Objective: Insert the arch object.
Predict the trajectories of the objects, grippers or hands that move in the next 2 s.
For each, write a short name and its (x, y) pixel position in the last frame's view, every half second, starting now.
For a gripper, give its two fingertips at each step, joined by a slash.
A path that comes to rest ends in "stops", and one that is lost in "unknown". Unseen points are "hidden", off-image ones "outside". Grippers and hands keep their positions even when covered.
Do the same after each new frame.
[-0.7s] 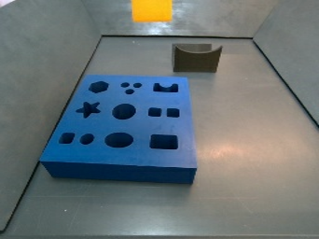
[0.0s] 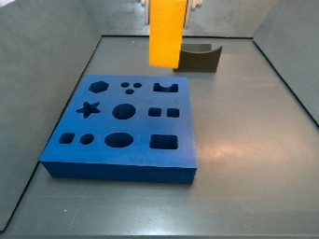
yellow arch block: (167, 31) (167, 51) (168, 64) (170, 77) (170, 80)
blue shape-sorting board: (123, 128) (123, 128) (123, 128) (125, 129) (128, 132)
robot gripper: (147, 24)/(186, 27) (150, 46)/(183, 49) (153, 60)/(184, 64) (156, 74)/(186, 77) (156, 78)/(184, 80)

